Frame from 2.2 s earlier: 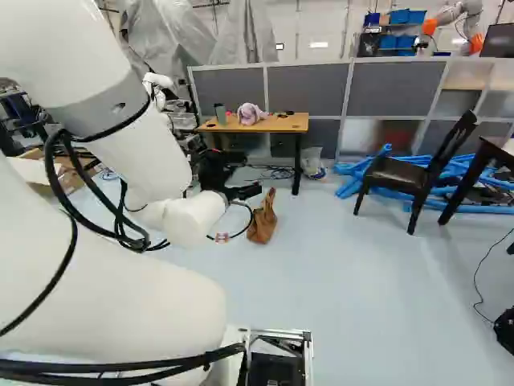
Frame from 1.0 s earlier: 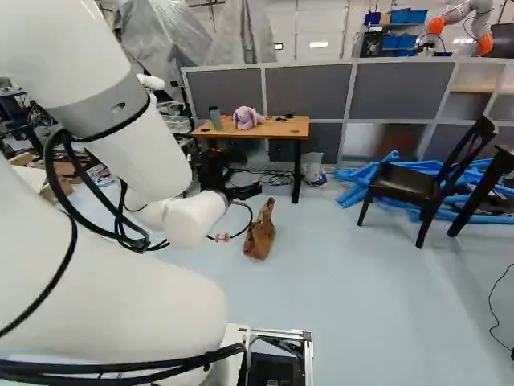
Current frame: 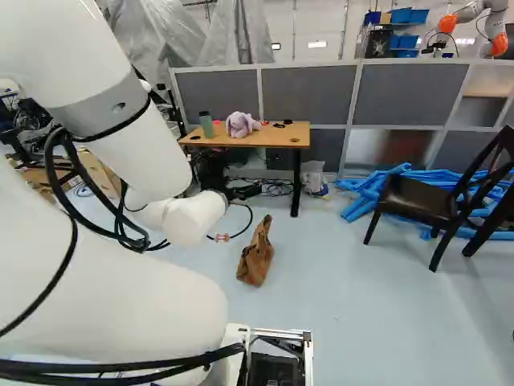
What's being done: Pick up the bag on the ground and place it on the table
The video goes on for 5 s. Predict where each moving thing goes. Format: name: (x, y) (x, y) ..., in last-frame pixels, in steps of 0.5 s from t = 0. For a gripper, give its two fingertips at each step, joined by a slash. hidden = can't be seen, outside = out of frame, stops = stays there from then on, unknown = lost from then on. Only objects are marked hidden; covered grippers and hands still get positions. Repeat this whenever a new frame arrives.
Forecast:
brown paper bag: (255, 257) (253, 271) (252, 278) stops
black robot gripper: (230, 186)/(261, 189) (230, 186)/(261, 189) (230, 184)/(262, 187) (230, 182)/(262, 184) (230, 183)/(262, 186) (229, 191)/(261, 195) (229, 200)/(260, 205) (229, 211)/(259, 216) (232, 218)/(260, 222) (234, 222)/(262, 225) (235, 228)/(263, 230)

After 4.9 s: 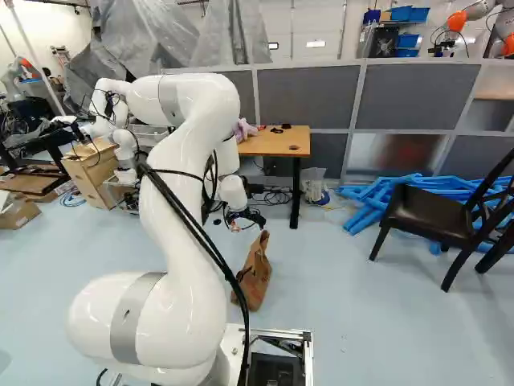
black robot gripper: (235, 227)/(263, 229) (236, 232)/(263, 234) (237, 236)/(264, 239) (237, 241)/(263, 244) (238, 246)/(264, 249) (239, 250)/(264, 253) (239, 254)/(264, 257) (241, 259)/(264, 262) (246, 263)/(259, 265) (251, 265)/(254, 266) (251, 261)/(254, 262)

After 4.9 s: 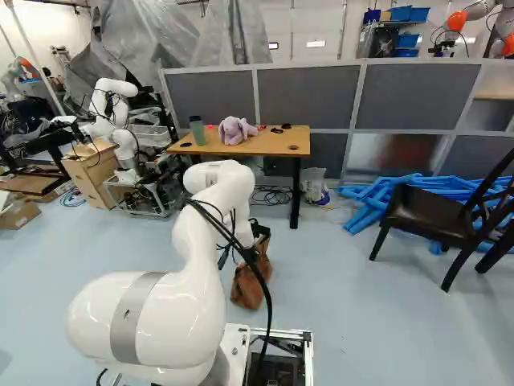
brown paper bag: (251, 277) (251, 273) (250, 269) (250, 265) (250, 260) (249, 256) (248, 251) (248, 246) (247, 240) (246, 233) (246, 227)
black robot gripper: (251, 262)/(254, 263) (251, 257)/(254, 258) (250, 253)/(253, 254) (250, 249)/(253, 249) (250, 244)/(253, 245) (249, 240)/(252, 241) (248, 236)/(252, 237) (248, 231)/(251, 232) (247, 225)/(250, 225) (246, 218)/(250, 219) (246, 212)/(249, 213)

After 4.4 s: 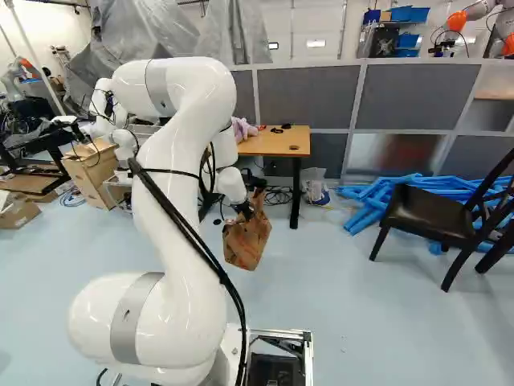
brown paper bag: (247, 235) (246, 228) (245, 222) (245, 215) (244, 211) (242, 206) (241, 200) (239, 194) (239, 186) (239, 178) (238, 171)
black robot gripper: (247, 220)/(250, 220) (246, 213)/(249, 214) (245, 207)/(249, 208) (245, 201)/(248, 202) (244, 196)/(247, 197) (243, 190)/(246, 191) (242, 184)/(246, 185) (242, 178)/(245, 179) (241, 171)/(244, 171) (240, 163)/(244, 164) (240, 156)/(243, 157)

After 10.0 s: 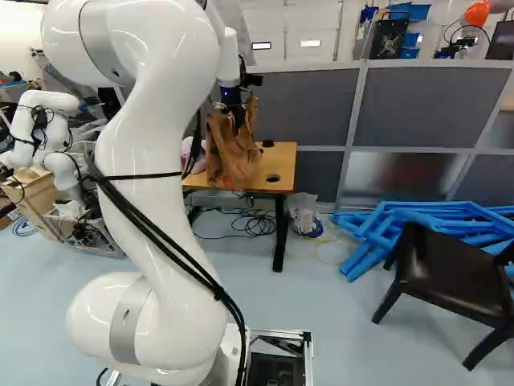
black robot gripper: (235, 133)/(239, 133) (236, 133)/(239, 133) (236, 133)/(239, 133) (237, 134)/(241, 135) (240, 137)/(244, 138) (241, 138)/(248, 140) (234, 131)/(253, 135) (227, 124)/(258, 130) (226, 116)/(257, 123) (224, 107)/(256, 114) (224, 103)/(255, 110)

